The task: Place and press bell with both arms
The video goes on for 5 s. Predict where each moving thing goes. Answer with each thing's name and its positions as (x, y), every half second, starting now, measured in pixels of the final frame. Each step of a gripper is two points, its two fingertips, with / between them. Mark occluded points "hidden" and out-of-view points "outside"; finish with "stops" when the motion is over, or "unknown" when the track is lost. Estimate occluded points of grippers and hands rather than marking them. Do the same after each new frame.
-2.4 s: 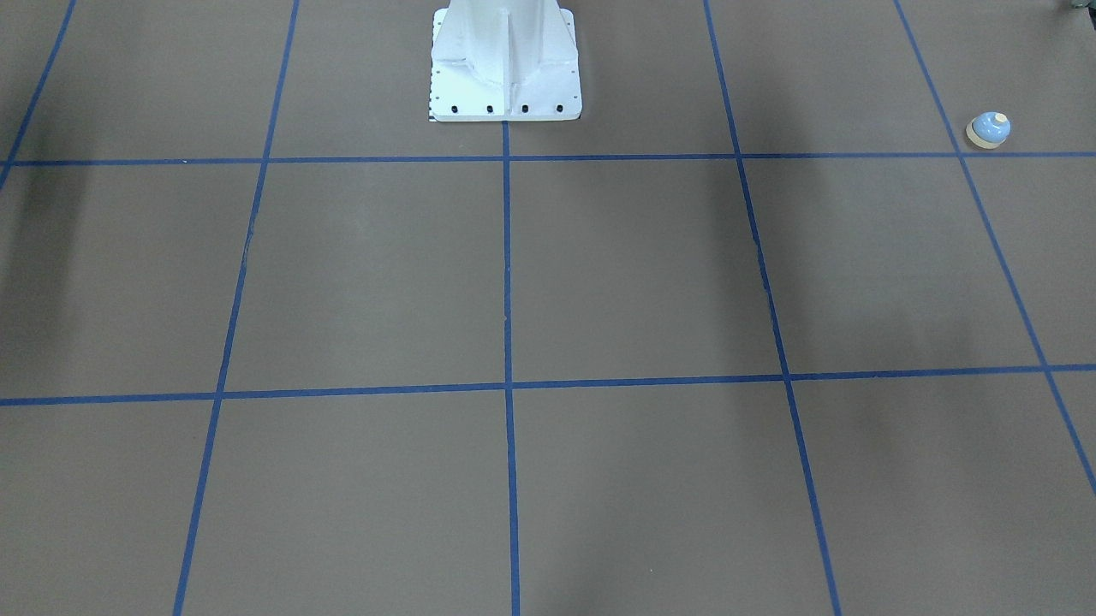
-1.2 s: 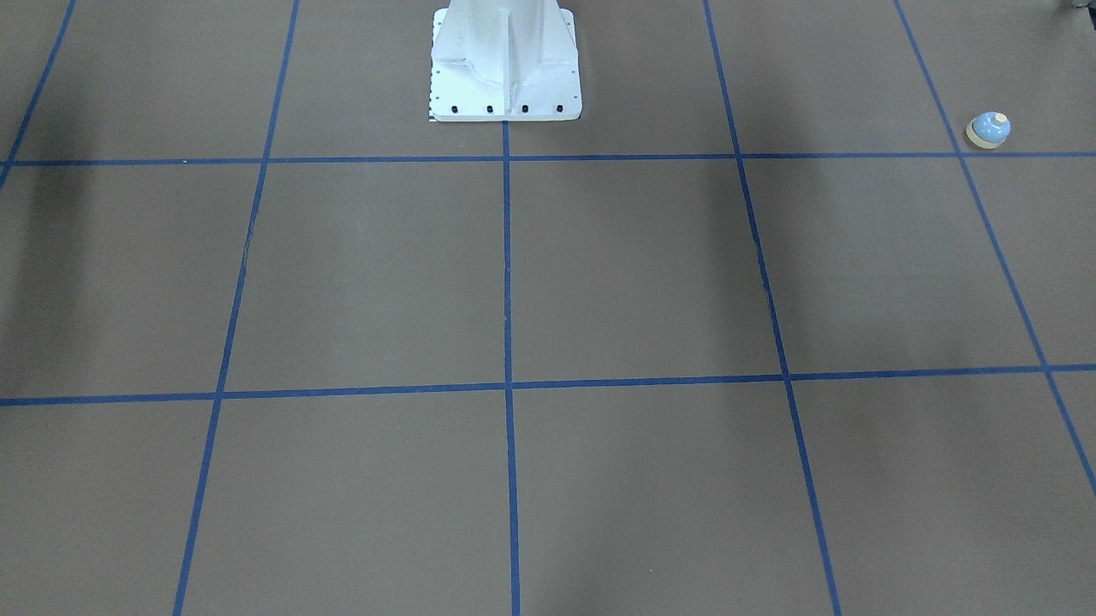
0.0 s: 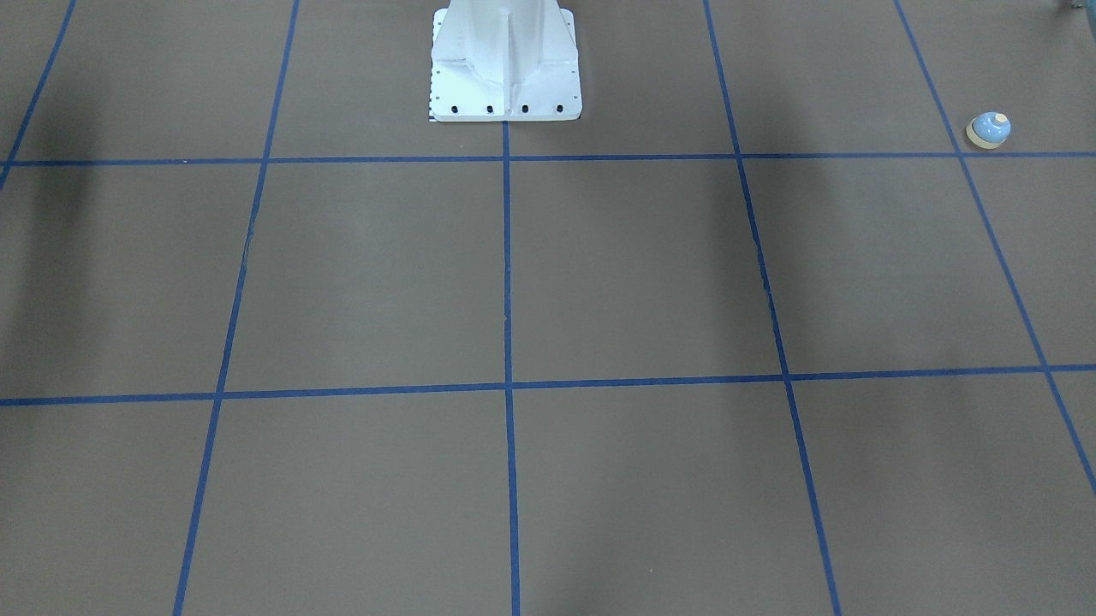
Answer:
robot's left gripper: outside outside/(1052, 186) (1062, 161)/(1010, 149) (1031, 146)/(984, 135) (1018, 136)/(973, 125) (1011, 138)/(967, 126) (1007, 138)/(963, 127) (1002, 135)/(957, 127) (1003, 134)/(957, 126) (1001, 137)/(960, 129) (993, 139)/(960, 132)

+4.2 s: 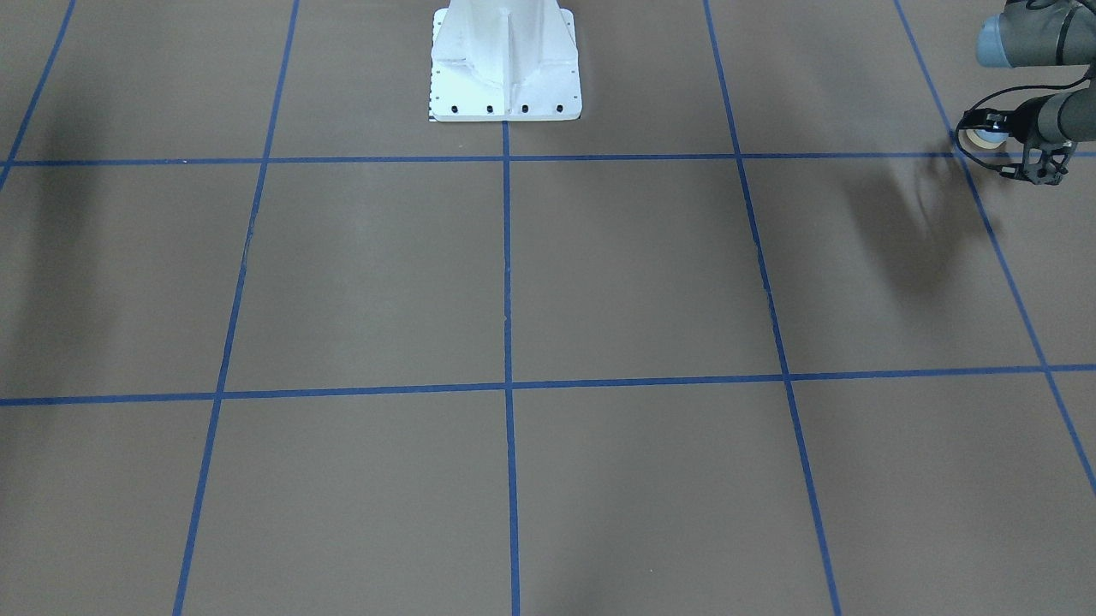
small blue bell: (988, 130) (986, 132) (984, 132) (974, 120) (931, 162) (888, 203) (790, 237) (686, 269) (593, 291) hidden hidden
robot's left gripper: (1003, 135)/(958, 127) (998, 137)/(961, 130) (992, 138)/(959, 131) (980, 129)/(946, 121) (946, 162)/(911, 153) (896, 212)/(858, 205) (817, 254)/(776, 248) (701, 273)/(657, 271) (580, 292)/(535, 295) (539, 302)/(495, 305) (528, 298)/(485, 301)

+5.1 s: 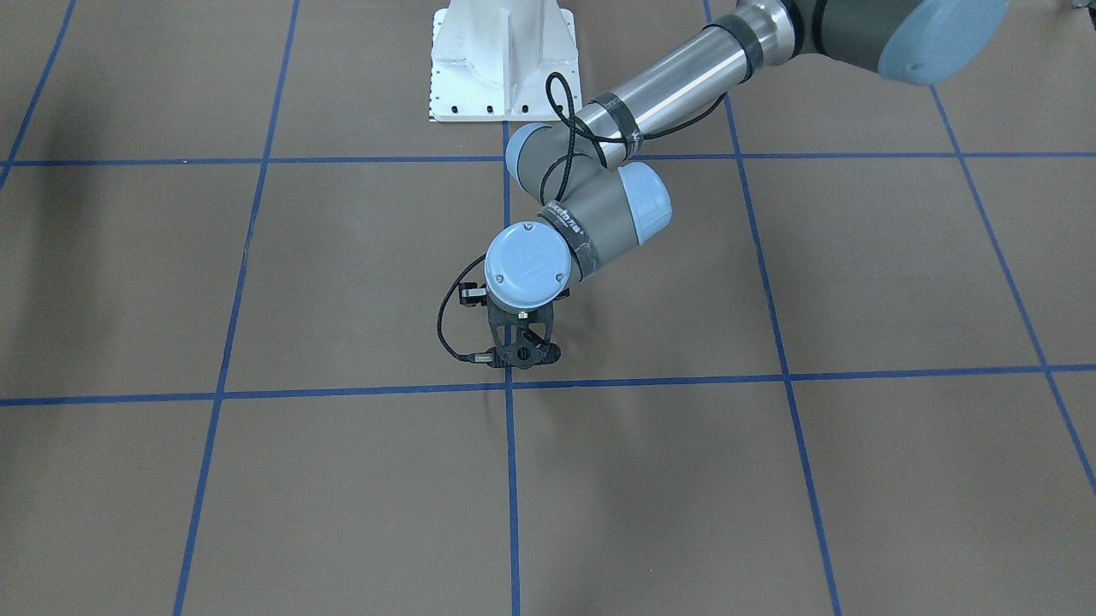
robot's left gripper: (528, 299)/(485, 301) (529, 300)/(484, 302) (530, 298)/(473, 300) (553, 321)/(487, 322) (648, 346)/(577, 340) (872, 322)/(801, 303) (1086, 267)/(1009, 250) outside outside stops
robot's right gripper: outside outside outside outside outside (117, 282)/(40, 302) (283, 276)/(202, 287) (440, 286)/(362, 287) (518, 301)/(448, 300) (525, 311)/(493, 312) (513, 301)/(513, 301)

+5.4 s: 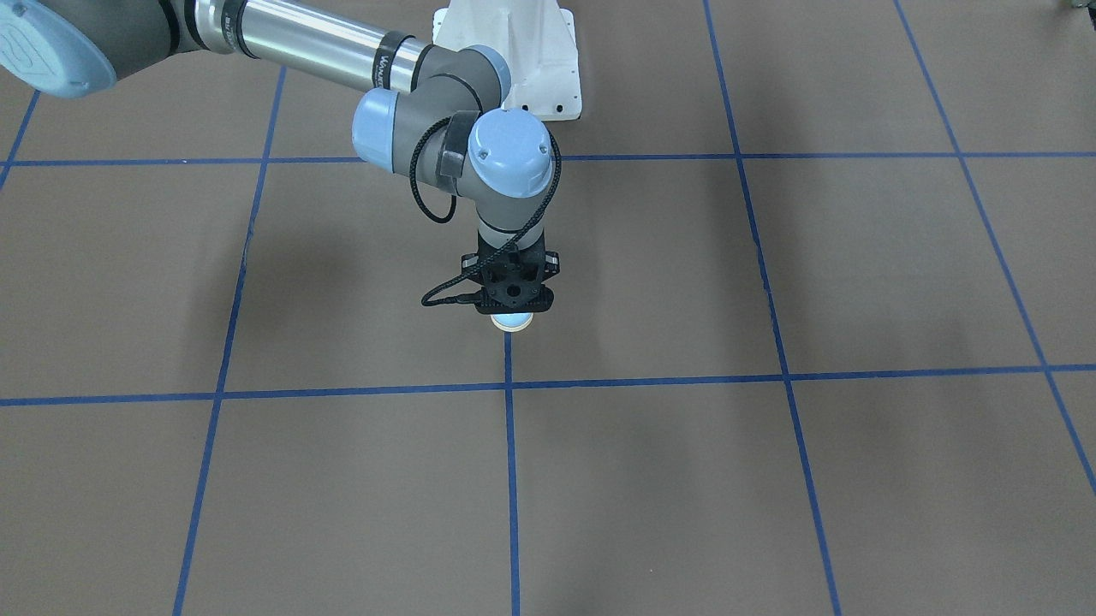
robot's right gripper: (514, 298)/(514, 298) (512, 297)/(512, 297) (512, 297)/(512, 297) (514, 296)/(514, 296) (495, 317)/(486, 317) (396, 347)/(330, 351) (143, 368)/(57, 384) outside outside outside outside

